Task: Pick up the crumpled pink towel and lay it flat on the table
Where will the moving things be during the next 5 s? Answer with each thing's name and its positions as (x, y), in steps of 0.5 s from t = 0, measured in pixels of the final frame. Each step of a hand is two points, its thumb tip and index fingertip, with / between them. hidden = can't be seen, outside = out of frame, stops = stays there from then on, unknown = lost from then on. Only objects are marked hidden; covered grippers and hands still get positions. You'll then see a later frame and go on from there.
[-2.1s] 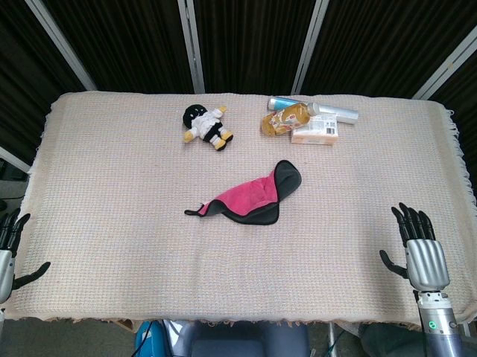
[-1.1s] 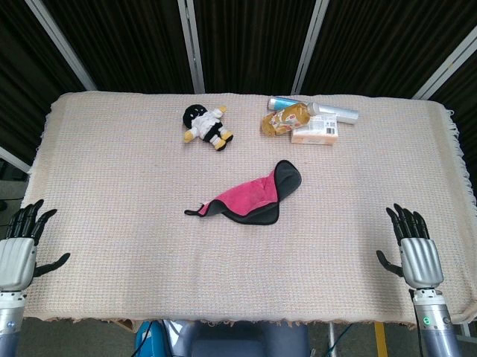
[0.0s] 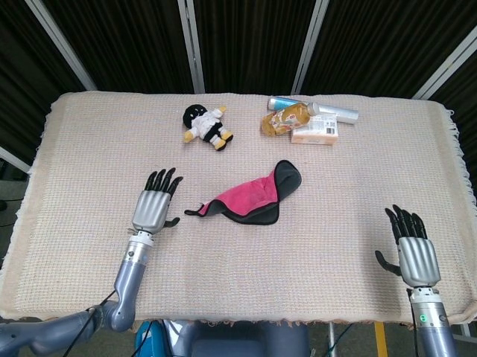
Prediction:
pink towel with black trim: (253, 196) (253, 196) (253, 196) (253, 196) (253, 196) (253, 196) (256, 191) (272, 184) (294, 178) (305, 185) (304, 181)
left robot hand: (180, 219)/(183, 177) (192, 215)/(197, 178) (195, 211)/(201, 183) (199, 212)/(204, 194) (205, 213)/(207, 206) (204, 210)/(204, 205) (216, 188)/(217, 182) (251, 167)/(255, 159) (297, 152)/(304, 141) (312, 156)/(319, 146) (310, 151)/(317, 141)
right robot hand: (376, 251)/(385, 209) (378, 250)/(388, 208) (377, 250)/(387, 208) (375, 252)/(385, 209) (374, 253)/(384, 210) (374, 254)/(383, 210) (370, 246)/(380, 203) (351, 235)/(361, 192) (323, 222)/(332, 178) (316, 224)/(322, 198) (312, 223)/(317, 213)

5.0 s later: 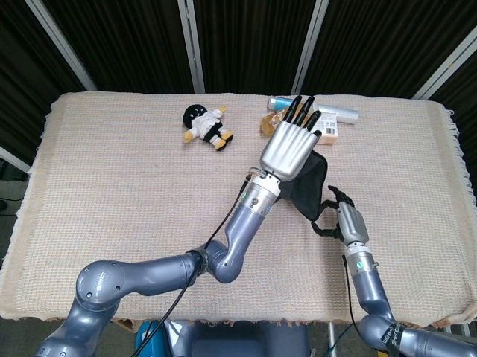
pink towel with black trim: (304, 181) (299, 181) (299, 183) (303, 185) (306, 188) (305, 185) (299, 182) (292, 178) (282, 169) (277, 161) (274, 149)
left robot hand: (310, 151)/(317, 141) (305, 153)/(312, 142) (306, 153)/(314, 143) (312, 156)/(320, 146) (315, 160)/(322, 149) (310, 155)/(318, 145) (303, 152)/(310, 142) (289, 148)/(295, 139) (257, 143)/(261, 136) (233, 140)/(235, 133) (229, 132)/(231, 125)
right robot hand: (312, 223)/(317, 213) (311, 223)/(314, 218) (307, 225)/(310, 214) (301, 227)/(309, 206) (297, 223)/(312, 204) (308, 222)/(315, 202) (318, 220)/(321, 204) (324, 212)/(327, 200) (327, 189)/(331, 176) (326, 169)/(329, 151) (316, 150)/(319, 130)

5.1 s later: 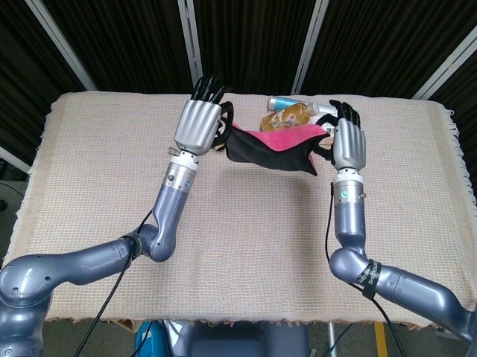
pink towel with black trim: (274, 147) (278, 144) (277, 173) (273, 186) (270, 199) (269, 211) (269, 218) (269, 222) (269, 225) stops
left robot hand: (228, 130)/(230, 123) (226, 134)/(227, 127) (226, 176)/(227, 170) (221, 209)/(221, 203) (216, 228)/(216, 222) (214, 245)/(214, 239) (214, 254)/(214, 249) (215, 260)/(215, 254) (216, 266)/(216, 260) (214, 265)/(215, 259) (212, 271)/(219, 252)
right robot hand: (314, 147)/(317, 126) (326, 143)/(329, 124) (326, 180)/(328, 165) (324, 209)/(325, 195) (324, 228)/(323, 215) (324, 244)/(323, 230) (324, 253)/(323, 239) (323, 259)/(322, 245) (321, 264)/(320, 251) (321, 263)/(320, 250) (322, 266)/(320, 246)

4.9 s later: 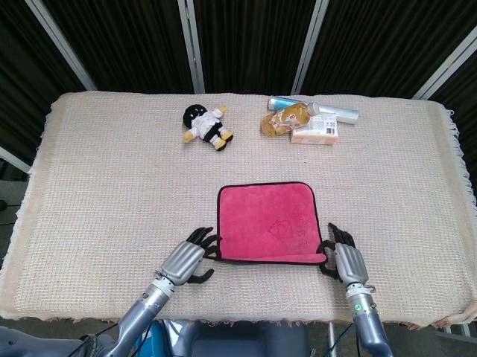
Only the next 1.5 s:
left robot hand: (213, 270)/(218, 254) (202, 270)/(212, 244) (158, 258)/(164, 224) (98, 259)/(93, 212)
right robot hand: (321, 265)/(318, 251) (327, 267)/(328, 227) (342, 257)/(347, 219) (364, 254)/(370, 213)

